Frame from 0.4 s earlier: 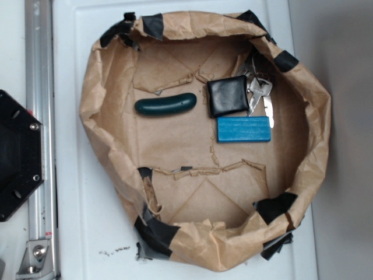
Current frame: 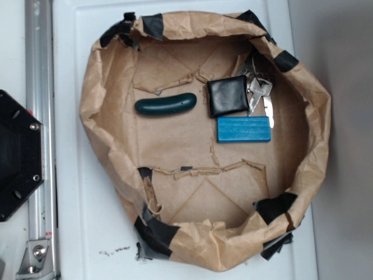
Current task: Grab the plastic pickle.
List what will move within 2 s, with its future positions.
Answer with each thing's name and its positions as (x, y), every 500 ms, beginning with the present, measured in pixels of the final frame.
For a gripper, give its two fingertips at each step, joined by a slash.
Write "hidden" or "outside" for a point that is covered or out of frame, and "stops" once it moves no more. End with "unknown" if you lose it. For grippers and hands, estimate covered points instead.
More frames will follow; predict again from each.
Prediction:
dark green plastic pickle: (166, 104) (166, 104) hidden hidden (157, 103)
black robot gripper: outside (134, 143)/(130, 80) (159, 132)/(155, 84) (167, 122)/(162, 89) (163, 114)/(159, 94)

